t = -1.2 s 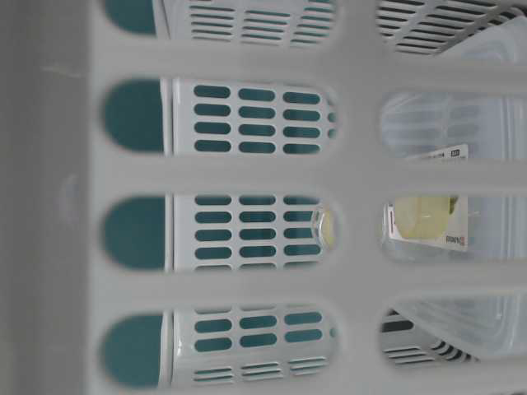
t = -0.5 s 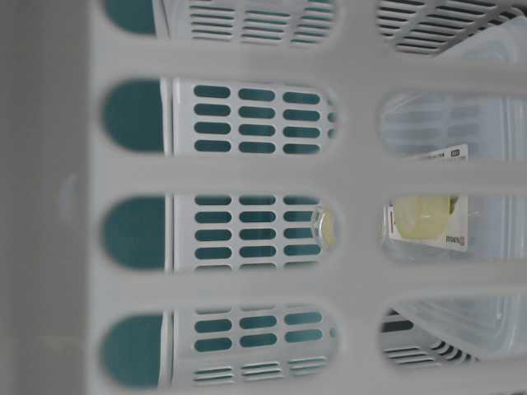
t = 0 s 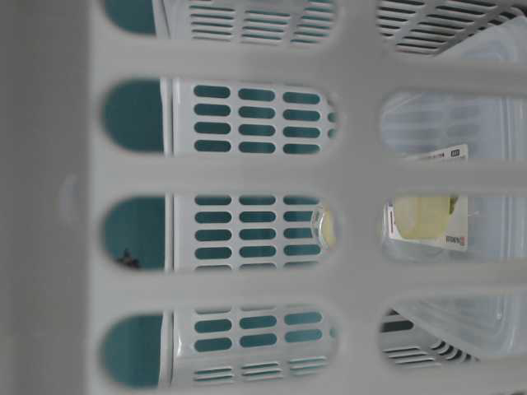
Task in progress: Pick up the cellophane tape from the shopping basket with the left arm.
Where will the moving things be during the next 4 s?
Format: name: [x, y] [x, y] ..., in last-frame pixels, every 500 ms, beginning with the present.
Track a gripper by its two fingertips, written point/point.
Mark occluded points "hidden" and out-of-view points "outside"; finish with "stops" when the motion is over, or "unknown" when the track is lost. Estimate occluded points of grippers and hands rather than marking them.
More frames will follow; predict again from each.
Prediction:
yellow cellophane tape roll: [422, 212] [422, 212] [422, 212] [421, 212] [386, 216] [296, 219] [108, 220] [98, 217] [96, 215]
robot gripper: [136, 265]/[126, 255] [196, 232]/[187, 219] [317, 217]/[306, 202] [435, 202]/[422, 186] [396, 206]/[386, 195] [305, 212]/[296, 203] [121, 220]/[112, 209] [93, 226]/[83, 191] [46, 238]/[37, 192]

